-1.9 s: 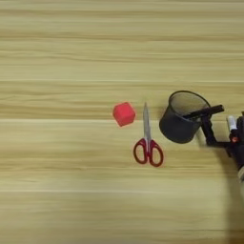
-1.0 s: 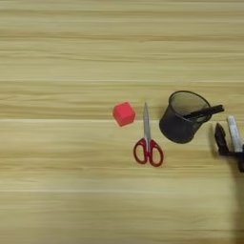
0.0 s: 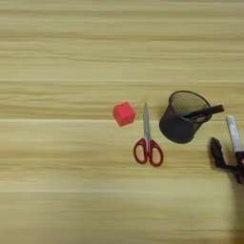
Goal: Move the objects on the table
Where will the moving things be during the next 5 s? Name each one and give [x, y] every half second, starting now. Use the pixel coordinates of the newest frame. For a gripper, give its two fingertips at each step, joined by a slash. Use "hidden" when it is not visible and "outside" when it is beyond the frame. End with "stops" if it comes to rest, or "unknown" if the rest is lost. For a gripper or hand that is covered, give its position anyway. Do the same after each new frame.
white marker with black cap: [236, 141] [236, 141] [236, 141] [236, 141] [236, 141] [242, 130] hidden hidden hidden [209, 87] [214, 101]
black robot gripper: [212, 137]/[242, 135] [217, 139]/[242, 138] [222, 140]/[242, 142] [227, 142]/[241, 143] [231, 143]/[242, 143] [241, 138]/[242, 138] outside outside outside [210, 95]/[217, 87] [217, 110]/[223, 100]

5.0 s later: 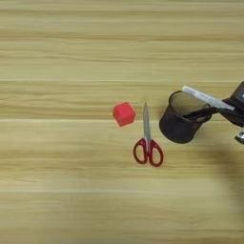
white marker with black cap: [214, 101] [213, 104] [211, 107] [208, 111] [207, 113] [204, 115] [200, 116] [194, 114] stops
black pen: [198, 114] [198, 114] [198, 114] [198, 114] [198, 114] [198, 114] [198, 114] [194, 107] stops
black robot gripper: [217, 110]/[223, 100] [217, 112]/[222, 103] [216, 114]/[221, 105] [214, 117]/[218, 108] [212, 119]/[216, 110] [211, 121]/[214, 111] [210, 121]/[213, 111] [208, 122]/[214, 102] [207, 124]/[220, 88] [205, 119]/[226, 79] [198, 107]/[229, 71]

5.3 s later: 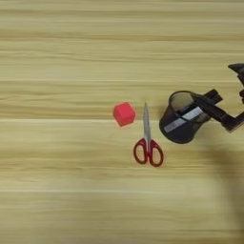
white marker with black cap: [193, 113] [193, 113] [193, 113] [193, 113] [193, 113] [193, 113] [194, 113] [198, 113] [202, 112] stops
black mesh pen holder: [184, 117] [184, 117] [184, 117] [184, 117] [184, 117] [184, 117] [185, 117] [189, 116] [192, 116] stops
black pen: [193, 105] [193, 105] [193, 105] [193, 105] [193, 105] [193, 105] [194, 105] [198, 105] [202, 104] stops
black robot gripper: [190, 94]/[228, 66] [165, 107]/[200, 82] [140, 121]/[173, 98] [117, 127]/[148, 108] [106, 121]/[137, 108] [109, 113]/[141, 105] [116, 109]/[148, 104] [125, 108]/[158, 105] [130, 107]/[163, 105] [130, 116]/[164, 114] [128, 129]/[164, 126]

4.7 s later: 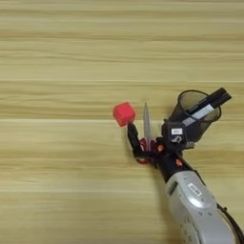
white marker with black cap: [202, 112] [202, 112] [202, 112] [202, 112] [202, 112] [202, 112] [209, 112] [218, 111] [222, 111] stops
black mesh pen holder: [193, 116] [193, 116] [193, 116] [193, 116] [193, 116] [193, 116] [200, 116] [209, 115] [213, 114] stops
black pen: [202, 104] [202, 104] [202, 104] [202, 104] [202, 104] [202, 104] [208, 103] [219, 103] [223, 102] stops
red-handled scissors: [148, 140] [148, 140] [148, 140] [149, 141] [151, 144] [167, 155] [186, 160] [191, 156] [176, 149] [157, 140] [151, 137]
black robot gripper: [130, 122]/[165, 119] [128, 133]/[163, 131] [127, 143]/[162, 140] [132, 145]/[162, 142] [136, 150]/[164, 146] [152, 165]/[180, 157] [170, 170]/[201, 163] [175, 165]/[206, 160] [160, 157]/[190, 152] [142, 148]/[170, 143] [135, 145]/[163, 139]

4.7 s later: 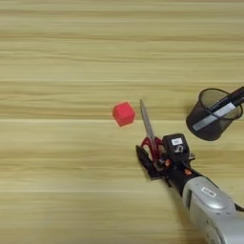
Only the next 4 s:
black robot gripper: [137, 145]/[164, 140] [133, 146]/[163, 138] [130, 146]/[162, 137] [126, 143]/[161, 133] [121, 127]/[155, 116] [107, 111]/[139, 99] [104, 111]/[134, 100] [102, 114]/[132, 102] [104, 114]/[130, 105]

